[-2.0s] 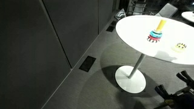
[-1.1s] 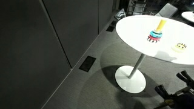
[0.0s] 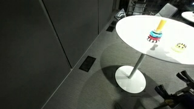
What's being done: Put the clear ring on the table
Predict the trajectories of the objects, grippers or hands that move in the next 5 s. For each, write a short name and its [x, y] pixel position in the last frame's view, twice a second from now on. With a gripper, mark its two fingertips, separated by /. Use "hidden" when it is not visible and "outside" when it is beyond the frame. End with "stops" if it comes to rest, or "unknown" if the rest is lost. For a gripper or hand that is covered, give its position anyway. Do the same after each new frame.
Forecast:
gripper: outside outside/[185, 5] [193, 7]/[178, 9] [193, 7]/[178, 10] [186, 16]/[172, 17] [175, 23]/[163, 23] [170, 27]/[159, 27] [168, 30]/[157, 30] [167, 32]/[156, 32] [165, 32]/[154, 33] [162, 33]/[155, 33]

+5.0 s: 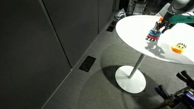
clear ring: [156, 30] [156, 30] [155, 29] [154, 29] [154, 29] [154, 29] [154, 28] [154, 27] [155, 26] [156, 21] [158, 15]
ring stacking toy with orange post: [155, 31] [154, 31] [154, 31] [153, 30] [153, 30] [153, 30] [153, 30] [152, 29] [152, 29] [152, 29] [151, 28]
gripper: [162, 33]/[155, 33] [160, 32]/[158, 32] [164, 29]/[156, 29] [165, 27]/[154, 28] [163, 28]/[153, 29] [161, 29]/[151, 29] [159, 28]/[149, 28] [158, 28]/[149, 28] [159, 27]/[149, 27] [160, 23]/[150, 22] [162, 16]/[152, 15]

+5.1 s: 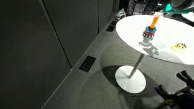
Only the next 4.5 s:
clear ring: [158, 15] [164, 12] [169, 19] [172, 27] [172, 33] [169, 38] [162, 41] [155, 40] stops
gripper: [163, 15]/[152, 14] [169, 12]/[158, 11] [174, 20]/[162, 19] [178, 28]/[165, 27] [177, 34]/[165, 34] [177, 38]/[165, 38] [178, 39]/[165, 39] [180, 38]/[167, 40] [186, 32]/[171, 34] [187, 24]/[173, 26]

